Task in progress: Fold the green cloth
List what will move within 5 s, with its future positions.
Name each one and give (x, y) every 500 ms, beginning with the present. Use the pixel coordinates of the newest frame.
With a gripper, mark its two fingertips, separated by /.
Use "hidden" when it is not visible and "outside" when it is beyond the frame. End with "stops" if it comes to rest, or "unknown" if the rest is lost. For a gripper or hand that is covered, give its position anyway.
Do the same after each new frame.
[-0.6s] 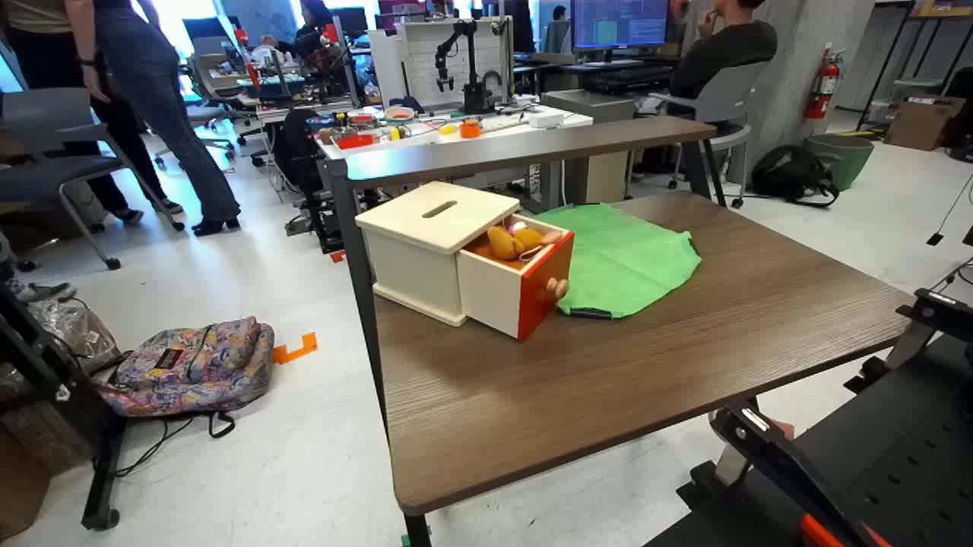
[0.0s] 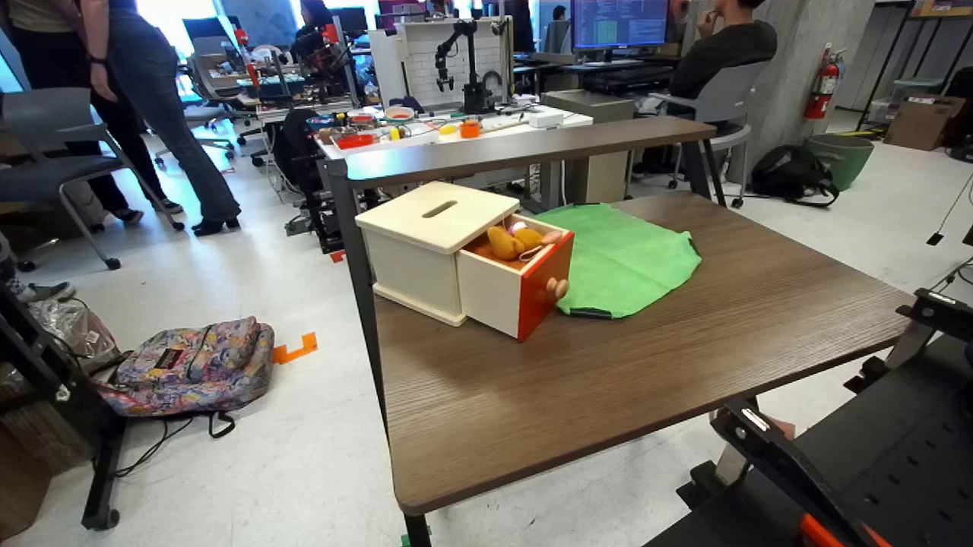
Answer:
green cloth: (617, 258) (617, 258) (617, 258) (617, 258) (617, 258) (617, 258) (617, 258) (626, 258) (637, 258) (648, 258) (656, 257)
gripper: outside outside outside (781, 82)/(704, 77) (755, 157)/(688, 152) (744, 200)/(681, 198) (738, 235)/(678, 235) (718, 240)/(679, 241) (701, 240)/(697, 240) (731, 235)/(730, 235) (745, 204)/(744, 204)

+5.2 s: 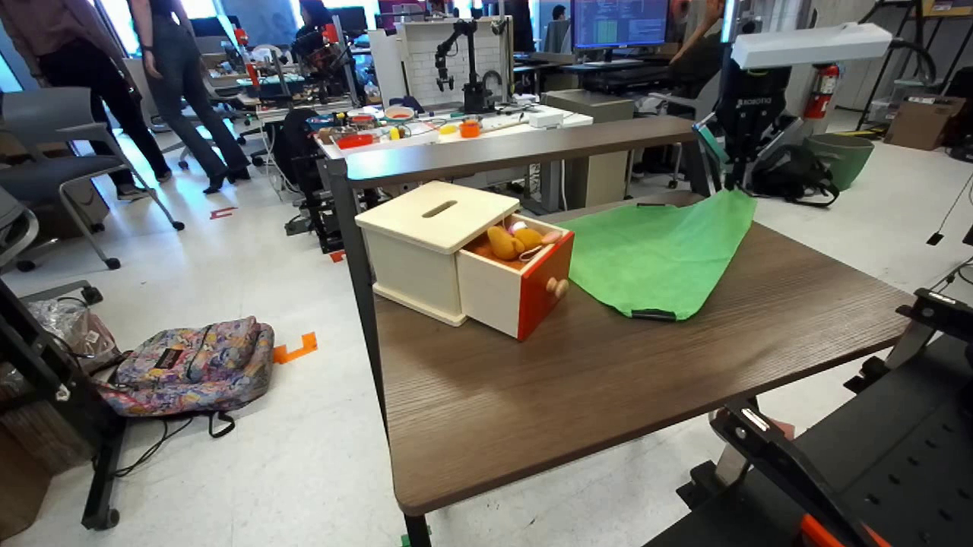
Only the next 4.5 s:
green cloth: (657, 255) (644, 255) (636, 256) (628, 257) stops
gripper: (734, 188)/(732, 188) (693, 177)/(692, 177) (662, 193)/(661, 193) (645, 204)/(643, 204) (634, 212)/(633, 212) (635, 223)/(634, 223) (634, 224)/(630, 224) (649, 220)/(615, 220) (675, 201)/(621, 204) (710, 153)/(654, 158)

